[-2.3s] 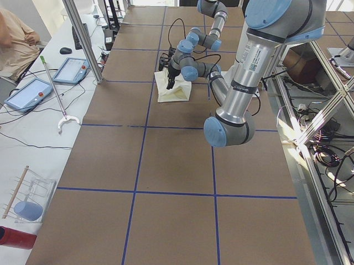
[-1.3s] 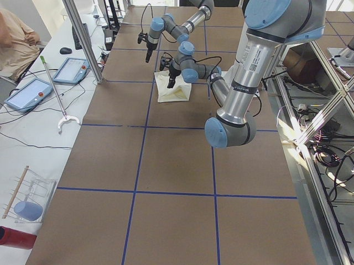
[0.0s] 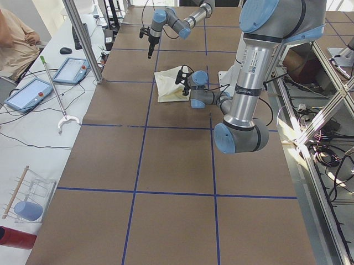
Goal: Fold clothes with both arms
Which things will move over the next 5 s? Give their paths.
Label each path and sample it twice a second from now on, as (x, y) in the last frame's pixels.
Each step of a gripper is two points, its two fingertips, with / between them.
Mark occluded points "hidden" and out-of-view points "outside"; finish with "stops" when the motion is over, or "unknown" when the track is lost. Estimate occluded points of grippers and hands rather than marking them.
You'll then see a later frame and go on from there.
robot's left gripper: (183, 92)/(187, 80) (183, 91)/(187, 79) (184, 91)/(188, 79) (193, 92)/(196, 79) (200, 91)/(203, 79) (198, 88)/(201, 75) (193, 84)/(192, 71) (195, 88)/(193, 75) (197, 92)/(195, 80) (196, 88)/(195, 75) (186, 90)/(185, 78)

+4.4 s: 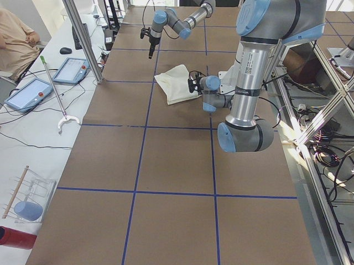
robot's left gripper: (197, 90)/(195, 78) (190, 89)/(189, 76) (178, 93)/(178, 81) (173, 99)/(175, 88) (169, 104)/(171, 93) (172, 102)/(174, 92) (171, 104)/(174, 95) (161, 108)/(164, 99) (151, 101)/(155, 91) (149, 97)/(154, 87) (150, 97)/(154, 87)
robot's right gripper: (150, 58)/(152, 51) (150, 59)/(152, 52) (150, 59)/(152, 52) (151, 59)/(152, 53) (151, 59)/(152, 53) (151, 59)/(152, 53) (151, 59)/(152, 53) (150, 59)/(152, 53) (151, 61)/(153, 55) (157, 71)/(159, 66) (159, 75)/(160, 71)

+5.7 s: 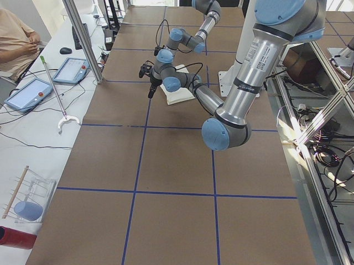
cream folded garment: (178, 84) (177, 84) (176, 83) (174, 80) (173, 78) stops
robot's left gripper: (150, 98)/(154, 87) (150, 98)/(154, 87) (150, 97)/(154, 87) (150, 97)/(154, 87) (151, 97)/(155, 87) (156, 94)/(158, 83) (154, 93)/(154, 84) (158, 91)/(157, 84) (158, 91)/(158, 87) (158, 92)/(158, 92) (157, 95)/(157, 95)
robot's right gripper: (161, 77)/(162, 74) (162, 76)/(162, 75) (162, 72)/(162, 72) (165, 62)/(165, 62) (164, 64)/(165, 61) (158, 54)/(159, 48) (157, 49)/(158, 43) stops

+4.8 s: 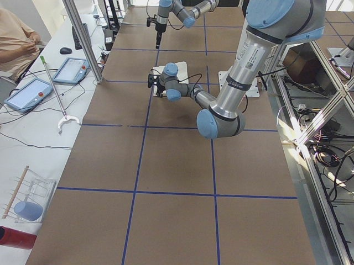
robot's left gripper: (157, 94)/(157, 94) (154, 97)/(154, 95) (148, 105)/(152, 94) (142, 117)/(150, 107) (129, 141)/(141, 130) (136, 172)/(145, 156) (163, 184)/(168, 164) (170, 188)/(173, 168) (170, 189)/(173, 169) stops
robot's right gripper: (157, 49)/(158, 43) (158, 49)/(158, 43) (158, 48)/(159, 42) (158, 29)/(156, 23) (166, 8)/(164, 3) (180, 5)/(179, 0) (188, 5)/outside stops

